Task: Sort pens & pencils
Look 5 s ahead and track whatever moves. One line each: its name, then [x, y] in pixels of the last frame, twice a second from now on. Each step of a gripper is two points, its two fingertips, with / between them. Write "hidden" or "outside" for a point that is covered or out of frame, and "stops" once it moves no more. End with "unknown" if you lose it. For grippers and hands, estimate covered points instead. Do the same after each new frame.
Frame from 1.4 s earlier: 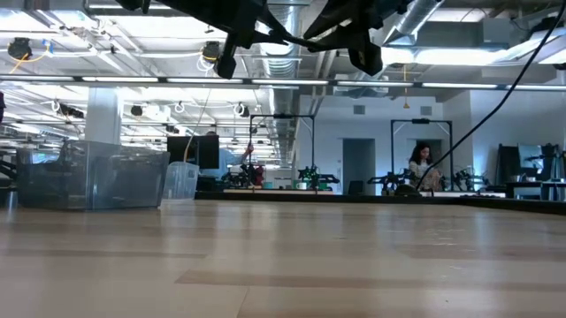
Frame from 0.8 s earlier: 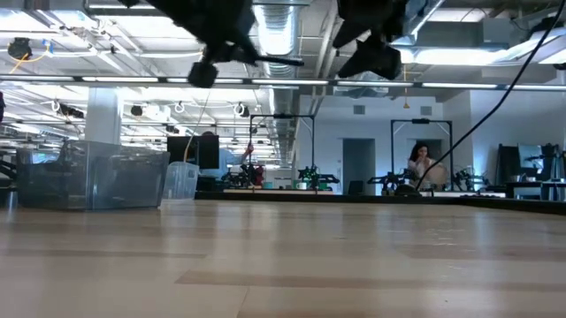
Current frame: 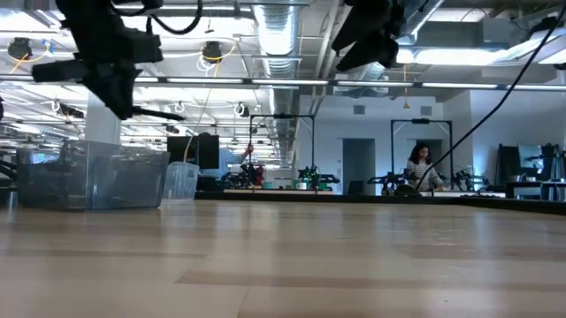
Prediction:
black pen: [150, 113] [121, 126] [109, 144] [107, 164] hidden hidden hidden hidden hidden hidden hidden
robot's left gripper: [131, 117]/[129, 118] [98, 123]/[95, 124] [75, 163]/[72, 164] [81, 171]/[76, 171] [83, 171]/[77, 172] [105, 156]/[96, 158] [165, 31]/[166, 30] [145, 60]/[149, 60] [128, 77]/[133, 76] [139, 105]/[144, 105] [141, 106]/[145, 105]
robot's right gripper: [336, 49]/[339, 70] [337, 52]/[341, 73] [340, 44]/[343, 68] [340, 43]/[344, 68] [340, 43]/[344, 68] [336, 41]/[340, 60] outside/[355, 4] [405, 19]/[404, 32] [441, 36]/[437, 51] [435, 68]/[432, 81] [432, 78]/[429, 92]

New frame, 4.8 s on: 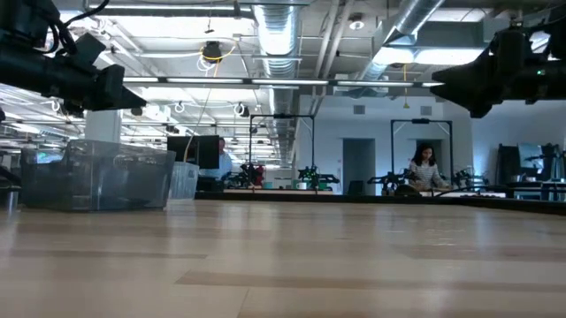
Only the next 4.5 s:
robot's right gripper: [432, 78]/[429, 91] [431, 88]/[429, 101] stops

